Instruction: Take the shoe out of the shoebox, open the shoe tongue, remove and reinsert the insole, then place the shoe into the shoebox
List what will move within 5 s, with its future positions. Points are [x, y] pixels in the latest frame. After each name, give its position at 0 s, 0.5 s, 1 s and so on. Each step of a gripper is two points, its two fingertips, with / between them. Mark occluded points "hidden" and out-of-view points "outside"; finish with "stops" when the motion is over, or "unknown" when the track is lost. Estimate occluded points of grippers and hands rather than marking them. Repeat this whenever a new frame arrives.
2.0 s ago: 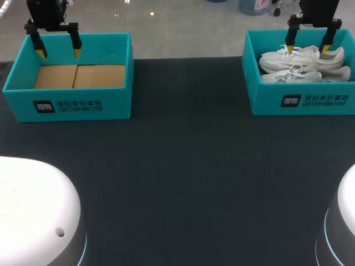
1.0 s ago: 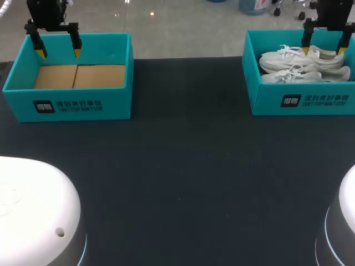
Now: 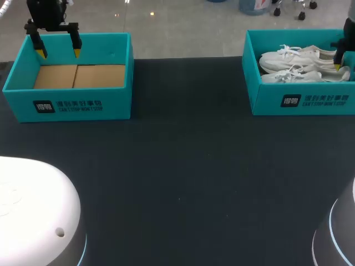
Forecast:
white sneaker: [305, 81] [305, 81] [305, 81] [304, 79] [306, 69] [308, 51] [306, 41] [294, 52] [283, 64] [277, 70] [271, 73]
robot's right gripper: [337, 69]/[353, 70] [338, 76]/[352, 77] [337, 83]/[349, 83] [343, 86]/[347, 86] [349, 75]/[353, 75] [354, 55]/outside outside [348, 50]/[352, 50] [335, 65]/[340, 65] [330, 68]/[335, 68] [329, 69]/[334, 68]

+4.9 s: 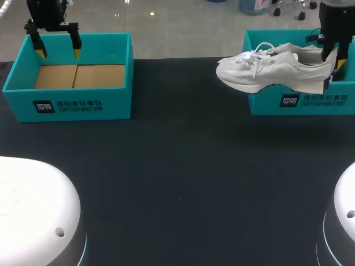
white sneaker: [276, 70] [252, 87] [224, 116] [205, 137] [196, 151] [183, 169] [180, 180] [181, 181] stops
robot's right gripper: [330, 68]/[335, 68] [311, 81]/[316, 80] [288, 109]/[293, 109] [268, 136]/[273, 136] [259, 145]/[264, 144] [240, 160]/[245, 160] [233, 172]/[237, 171] [231, 175]/[235, 174] [228, 175]/[240, 174] [211, 160]/[241, 151] [221, 145]/[246, 125]

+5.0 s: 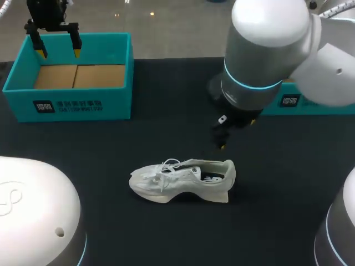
robot's right gripper: [221, 145]/[246, 125] [229, 148]/[245, 123] [245, 158]/[252, 130] [256, 163]/[255, 133] [258, 163]/[256, 134] [259, 165]/[257, 135] [255, 164]/[254, 134] [250, 179]/[250, 149] [244, 188]/[244, 160] [233, 191]/[235, 164] [223, 194]/[224, 168]

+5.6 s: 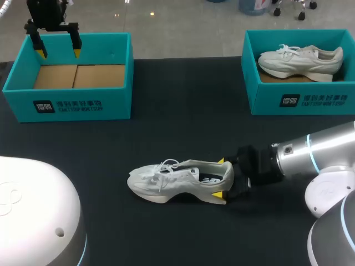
white sneaker: [181, 182] [181, 182] [185, 179] [188, 178] stops
robot's left gripper: [47, 57]/[75, 57] [47, 57]/[75, 57] [47, 57]/[75, 57] [47, 57]/[75, 57] [47, 57]/[75, 57] [47, 57]/[75, 57] [47, 57]/[75, 57] [62, 61]/[92, 59] [90, 70]/[121, 70] [111, 89]/[141, 92] [114, 90]/[144, 92]
robot's right gripper: [214, 195]/[216, 170] [214, 199]/[215, 175] [217, 197]/[217, 174] [225, 190]/[223, 168] [223, 192]/[221, 170] stops

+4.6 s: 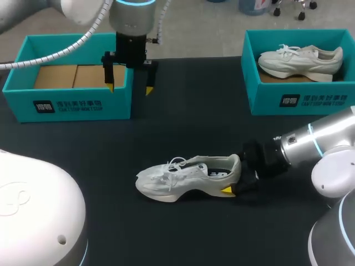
robot's left gripper: [113, 90]/[143, 93] [121, 90]/[151, 92] [141, 109]/[172, 113] [169, 135]/[199, 140] [183, 154]/[213, 160] [182, 158]/[210, 166] [182, 160]/[210, 169] [177, 165]/[205, 173] [165, 161]/[194, 165] [176, 161]/[191, 162] [181, 160]/[182, 160]

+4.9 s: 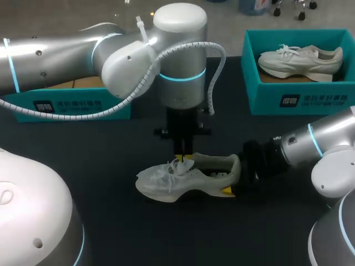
robot's left gripper: [183, 161]/[185, 161] [162, 160]/[164, 160] [142, 171]/[144, 170] [132, 179]/[149, 176] [128, 179]/[158, 173] [130, 169]/[161, 164] [128, 159]/[159, 154] [131, 139]/[160, 144] [139, 128]/[160, 141] [145, 123]/[156, 141] [174, 127]/[177, 138]

